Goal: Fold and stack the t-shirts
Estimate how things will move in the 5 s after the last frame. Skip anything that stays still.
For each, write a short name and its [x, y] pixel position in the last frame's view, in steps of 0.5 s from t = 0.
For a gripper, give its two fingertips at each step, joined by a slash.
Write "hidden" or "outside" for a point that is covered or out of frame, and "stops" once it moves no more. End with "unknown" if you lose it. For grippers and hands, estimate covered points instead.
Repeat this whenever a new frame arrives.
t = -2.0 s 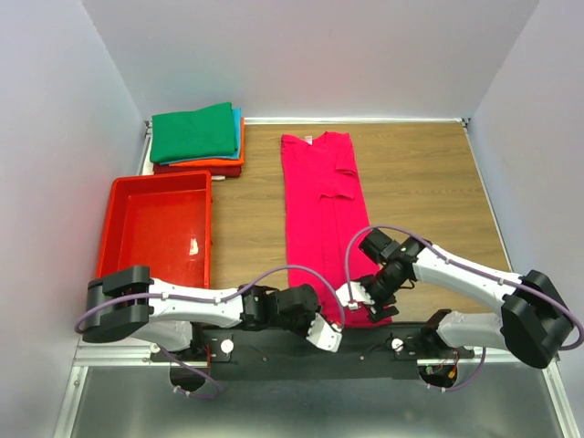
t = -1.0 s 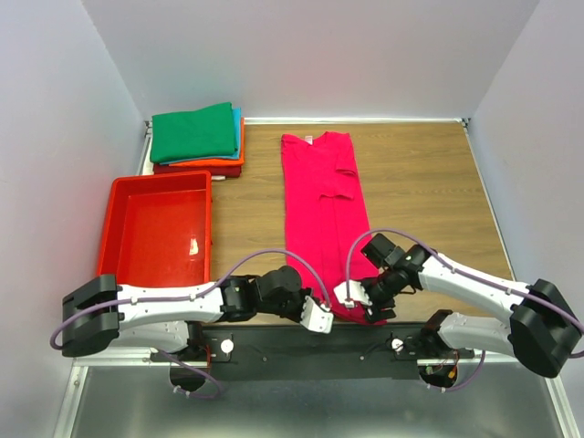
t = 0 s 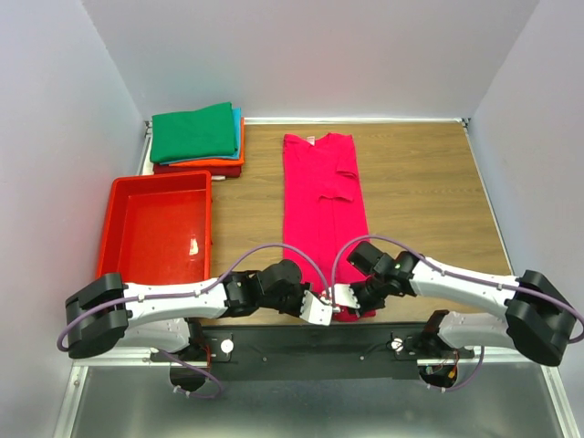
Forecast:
pink t-shirt: [325, 227] [325, 216] [327, 201] [327, 193] stops
robot's left gripper: [312, 300]/[312, 300] [312, 277]/[312, 277] [307, 216]/[307, 216] [310, 190]/[310, 190] [307, 184]/[307, 184] [293, 149]/[306, 174] [273, 139]/[294, 160] [257, 182]/[278, 202] [255, 186]/[276, 206] [254, 187]/[277, 209] [301, 223]/[306, 250]
robot's right gripper: [358, 309]/[357, 308] [359, 279]/[359, 279] [357, 220]/[357, 220] [349, 203]/[349, 203] [346, 197]/[346, 197] [349, 176]/[362, 163] [353, 199]/[358, 186] [348, 214]/[354, 202] [354, 201]/[354, 201] [355, 171]/[372, 158] [358, 229]/[359, 202]

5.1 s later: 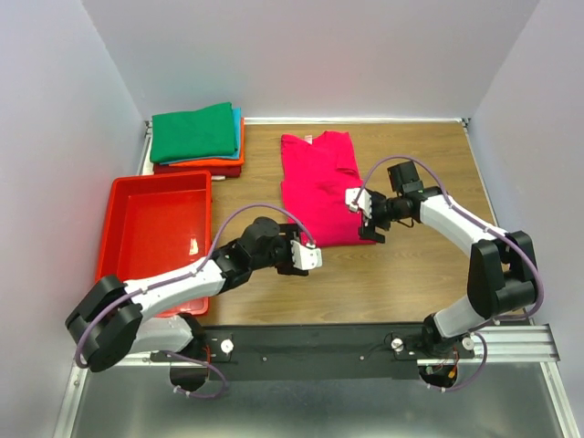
pink t-shirt: [326, 191] [326, 191] [326, 191] [329, 198] [335, 211] [340, 216] [343, 205] [341, 188] [337, 179] [335, 172] [334, 169]
robot's left gripper: [302, 230]/[304, 257] [299, 235]/[299, 262] [302, 234]/[301, 259] [303, 232]/[303, 248] [302, 242]/[302, 242] [316, 276]/[316, 276] [314, 207]/[314, 207] [312, 165]/[312, 165] [308, 156]/[308, 156] [301, 133]/[311, 148] [253, 105]/[279, 114]
robot's right gripper: [360, 237]/[360, 211] [362, 251]/[361, 225] [362, 252]/[361, 226] [354, 247]/[354, 228] [353, 234]/[353, 234] [368, 272]/[368, 272] [370, 212]/[370, 212] [363, 171]/[363, 171] [358, 160]/[358, 160] [351, 152]/[371, 136] [365, 159]/[387, 147]

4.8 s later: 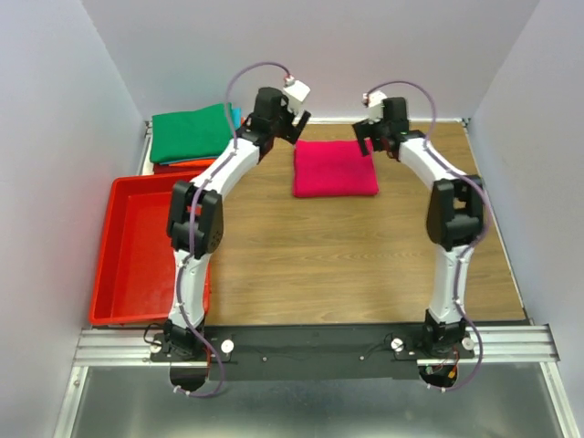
pink t-shirt: [334, 169] [334, 169] [334, 169] [332, 169] [324, 168] [306, 165] [283, 160] [270, 150] [249, 136] [234, 125] [216, 109]
robot's left gripper: [272, 112]/[295, 127] [272, 137]/[293, 139] [283, 155]/[303, 154] [297, 161]/[312, 159] [303, 165]/[303, 165] [269, 142]/[269, 142] [262, 139]/[262, 139] [253, 131]/[253, 131] [241, 118]/[241, 118] [226, 107]/[226, 107] [204, 86]/[204, 86]
robot's right gripper: [361, 146]/[385, 136] [362, 187]/[382, 172] [378, 193]/[395, 179] [383, 191]/[400, 176] [395, 187]/[413, 174] [396, 187]/[412, 174] [395, 189]/[411, 176] stops

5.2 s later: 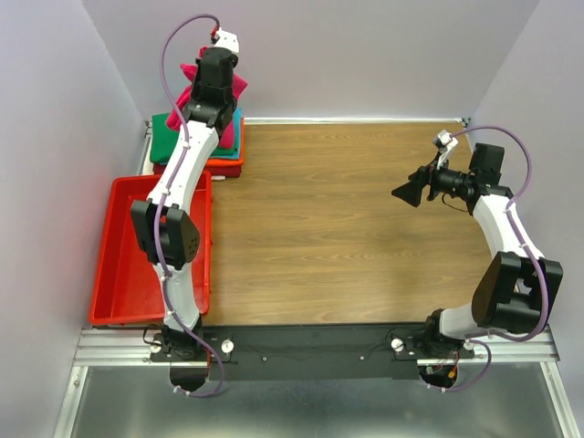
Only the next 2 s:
pink t-shirt: [208, 102] [194, 124] [189, 129] stops
robot's left gripper: [194, 82]/[194, 82] [173, 105]/[178, 106] [125, 94]/[156, 88] [168, 133]/[199, 135] [176, 148]/[209, 154]
robot's right gripper: [393, 191]/[408, 178] [393, 192]/[407, 179] [392, 193]/[407, 180] [407, 189]/[428, 178] [466, 174]/[502, 180]

